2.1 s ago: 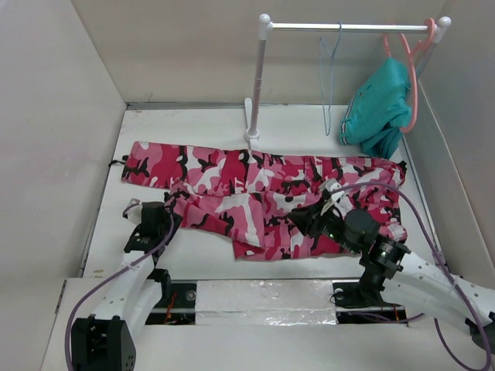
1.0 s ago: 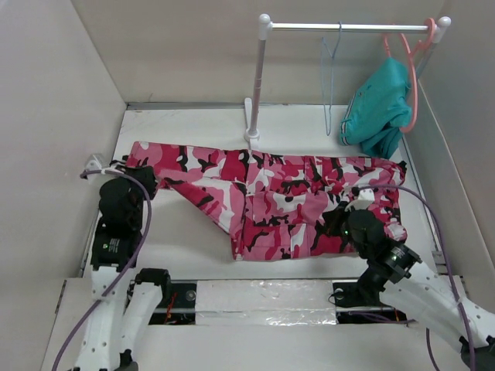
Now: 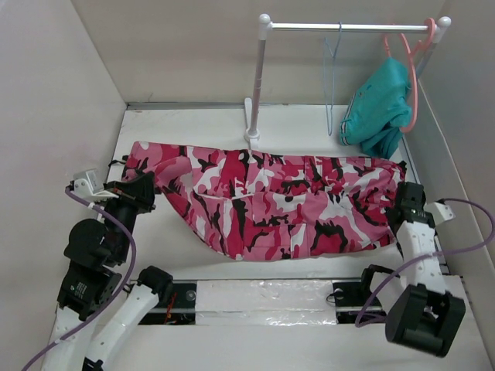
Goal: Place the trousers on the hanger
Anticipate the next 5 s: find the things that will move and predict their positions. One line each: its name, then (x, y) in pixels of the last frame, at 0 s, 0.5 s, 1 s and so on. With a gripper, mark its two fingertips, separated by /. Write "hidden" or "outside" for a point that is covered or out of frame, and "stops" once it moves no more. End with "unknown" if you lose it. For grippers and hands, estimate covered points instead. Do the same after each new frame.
pink camouflage trousers: (276, 198) (278, 198) (284, 199) (284, 201) (281, 193) (277, 184) (278, 180) stops
robot's left gripper: (151, 170)/(153, 170) (149, 170)/(151, 169) (142, 168)/(145, 167) (141, 164)/(143, 162) (119, 180)/(120, 178) (123, 153)/(124, 152) (128, 150)/(142, 138) (135, 165)/(142, 157) (141, 190)/(154, 178) (149, 173)/(153, 169) (143, 173)/(145, 172)
robot's right gripper: (397, 222)/(406, 240) (384, 235)/(387, 241) (428, 213)/(428, 213) (439, 216)/(439, 216) (417, 200)/(417, 201) (415, 171)/(416, 172) (401, 152)/(421, 169) (391, 185)/(391, 185) (386, 201)/(402, 218) (389, 207)/(393, 214) (403, 200)/(403, 200)

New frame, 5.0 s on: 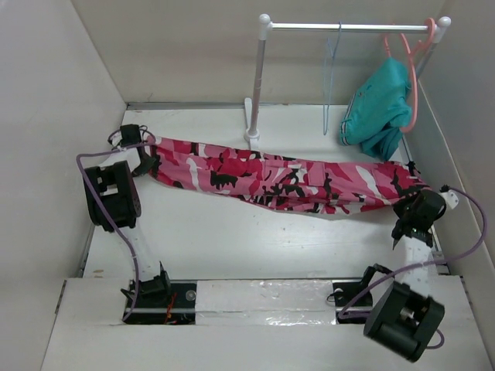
pink camouflage trousers: (283, 178) (271, 199) (259, 200) (256, 199) (256, 199) (258, 199) (264, 201) (280, 199) (283, 191) (273, 186) (254, 180)
robot's left gripper: (145, 171)/(147, 170) (120, 181)/(121, 180) (123, 177)/(131, 169) (240, 169)/(241, 169) (251, 198)/(253, 198) (253, 208)/(254, 208) (270, 213)/(272, 212) (305, 232)/(307, 232) (310, 234)/(312, 234) (309, 234)/(311, 234) (288, 235)/(299, 235)
robot's right gripper: (403, 200)/(403, 200) (394, 217)/(394, 217) (376, 195)/(381, 198) (385, 197)/(404, 215) (391, 205)/(404, 226) (396, 208)/(399, 214) (396, 177)/(396, 177) (382, 142)/(382, 142) (376, 119)/(376, 119) (298, 107)/(299, 106) (274, 102)/(274, 102)

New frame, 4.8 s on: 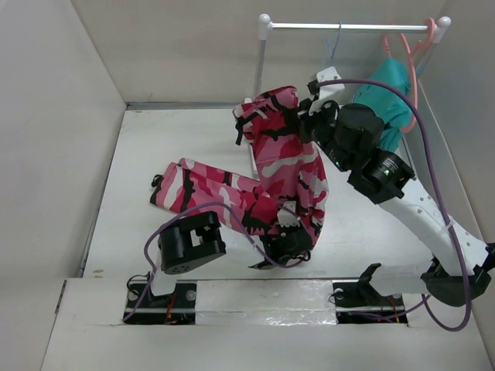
pink camouflage trousers: (258, 179) (245, 184) (232, 189) (218, 197) (210, 200) stops
robot's left gripper: (303, 235)/(305, 235) (258, 229)/(282, 229) (222, 207)/(226, 206) (170, 195)/(172, 194) (169, 194)/(175, 191) (198, 178)/(211, 173) (188, 191)/(198, 184) (168, 195)/(176, 184) (219, 200)/(227, 198) (209, 220)/(220, 216) (208, 227)/(216, 223)
robot's right gripper: (291, 108)/(292, 107) (260, 105)/(260, 105) (241, 102)/(241, 102) (154, 151)/(167, 144) (187, 178)/(196, 171) (255, 218)/(256, 218) (252, 233)/(253, 233) (254, 247)/(258, 244) (284, 204)/(284, 204) (283, 203)/(295, 199) (292, 193)/(294, 193)

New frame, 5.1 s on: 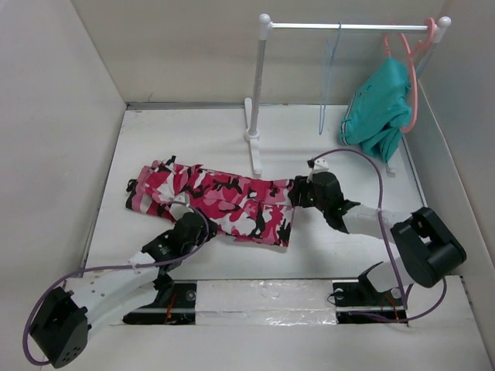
light blue wire hanger: (327, 79) (329, 79) (329, 79) (328, 79) (328, 79) (329, 79) (327, 77) (328, 76) (325, 120) (321, 185) (317, 195)
robot's left gripper: (208, 227)/(215, 224) (223, 188)/(231, 185) (213, 196)/(221, 193) (220, 174)/(222, 173) (229, 180)/(231, 180) (249, 193)/(255, 195) (245, 190)/(251, 192) (243, 190)/(251, 191) (241, 189)/(253, 192) (274, 182)/(287, 186) (309, 176)/(322, 179)
robot's right gripper: (288, 193)/(300, 191) (265, 220)/(265, 220) (277, 248)/(277, 248) (293, 197)/(293, 197) (333, 89)/(354, 89) (326, 99)/(332, 99) (328, 101)/(328, 101) (333, 100)/(333, 100) (332, 139)/(332, 139) (326, 208)/(326, 208) (320, 219)/(320, 219)

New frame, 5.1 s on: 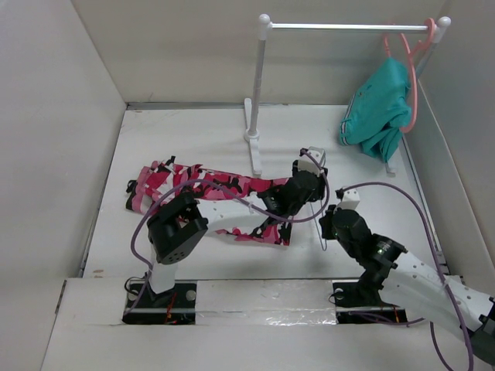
pink camouflage trousers: (213, 201) (213, 201) (213, 201) (213, 201) (213, 201) (212, 200) (212, 200) (239, 202) (260, 204) (260, 204) (270, 206)
light blue wire hanger: (316, 198) (314, 201) (305, 207) (292, 216) (289, 216) (288, 216) (288, 216) (270, 213) (254, 213) (249, 209) (253, 202)
robot's left gripper: (312, 176)/(325, 180) (318, 176)/(322, 177) (303, 187)/(306, 188) (287, 194)/(289, 194) (283, 194)/(285, 194) (281, 194)/(283, 194) (280, 193)/(283, 193) (263, 190)/(265, 189) (247, 191)/(250, 191) (246, 185)/(249, 185) (250, 174)/(252, 174)
robot's right gripper: (320, 219)/(320, 219) (318, 222)/(318, 222) (310, 224)/(326, 222) (302, 222)/(305, 222) (284, 216)/(293, 214) (281, 215)/(291, 214) (284, 217)/(284, 217) (313, 207)/(313, 207) (334, 216)/(334, 216) (334, 216)/(334, 216) (324, 195)/(324, 195)

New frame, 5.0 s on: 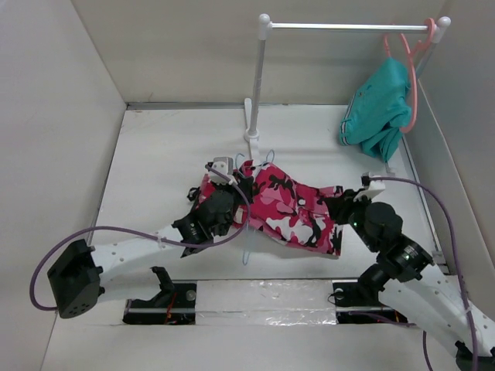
pink camouflage trousers: (269, 206) (277, 206) (277, 205) (278, 197) (283, 184) (303, 151) (318, 121) (305, 115) (318, 108) (318, 113) (319, 116)
light blue wire hanger: (253, 202) (254, 199) (255, 198) (257, 188) (269, 170) (302, 121) (324, 80) (317, 80) (332, 73) (335, 78) (336, 80)
robot's left gripper: (249, 176)/(252, 176) (251, 172)/(254, 172) (253, 172)/(256, 173) (251, 169)/(256, 169) (251, 160)/(275, 165) (223, 160)/(235, 165) (230, 185)/(242, 187) (228, 183)/(240, 185) (232, 186)/(244, 188) (232, 187)/(246, 190) (234, 188)/(249, 190)
robot's right gripper: (324, 197)/(328, 197) (258, 215)/(270, 208) (239, 219)/(244, 216) (239, 215)/(239, 215) (248, 207)/(248, 207) (281, 161)/(281, 161) (300, 102)/(300, 102) (303, 92)/(303, 92) (319, 85)/(319, 85) (321, 83)/(330, 90) (346, 92)/(364, 95)

